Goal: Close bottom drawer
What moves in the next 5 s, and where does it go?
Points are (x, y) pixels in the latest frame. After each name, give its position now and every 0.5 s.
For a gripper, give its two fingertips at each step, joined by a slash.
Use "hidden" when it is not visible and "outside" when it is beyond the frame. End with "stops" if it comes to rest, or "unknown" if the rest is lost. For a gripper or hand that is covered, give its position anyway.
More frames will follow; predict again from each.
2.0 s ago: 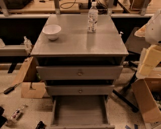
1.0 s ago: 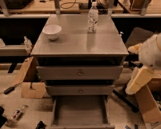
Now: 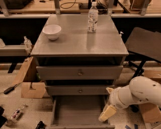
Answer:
white gripper with yellow fingers: (106, 88)/(100, 119) (106, 90)/(99, 120) (108, 96)/(101, 123) (107, 107)/(102, 125) (105, 118)/(103, 127) (104, 127)/(104, 128) (103, 128)/(103, 128) (101, 128)/(101, 128) (99, 128)/(99, 128) (96, 128)/(96, 128) (93, 128)/(93, 128)

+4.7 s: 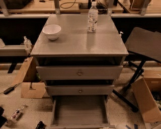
grey wooden drawer with round knob: (80, 113) (80, 112) (80, 111) (80, 110) (80, 110) (80, 110) (80, 109) (80, 109) (80, 107) (80, 106) (80, 105)
white gripper with yellow fingers: (95, 128)/(95, 128) (93, 128)/(93, 128) (92, 128)/(92, 128) (92, 128)/(92, 128) (91, 128)/(91, 128) (89, 127)/(89, 128) (87, 126)/(87, 127) (86, 124)/(86, 125) (86, 121)/(86, 122) (87, 118)/(87, 119) (87, 115)/(87, 117)

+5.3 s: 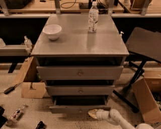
white gripper with yellow fingers: (89, 112)/(89, 113) (89, 109)/(89, 110) (89, 108)/(89, 110) (91, 105)/(91, 106) (91, 104)/(91, 106) (91, 104)/(88, 110) (91, 103)/(88, 108) (90, 104)/(90, 106) (95, 102)/(95, 103) (102, 99)/(102, 100) (109, 95)/(109, 97)

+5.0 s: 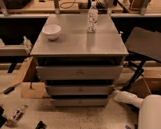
white gripper with yellow fingers: (109, 95)/(109, 97) (108, 95)/(109, 97) (108, 95)/(109, 97) (108, 95)/(109, 97) (108, 95)/(109, 97) (108, 95)/(109, 97) (108, 95)/(109, 97) (108, 95)/(109, 97) (108, 95)/(109, 97) (109, 95)/(108, 100) (110, 94)/(107, 104)

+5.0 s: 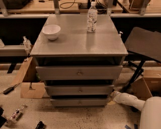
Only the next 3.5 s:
white gripper with yellow fingers: (110, 94)/(107, 104) (111, 94)/(109, 99) (113, 94)/(113, 96) (126, 98)/(126, 100) (137, 99)/(137, 101) (144, 99)/(143, 101) (147, 101)/(146, 102) (152, 100)/(151, 102)

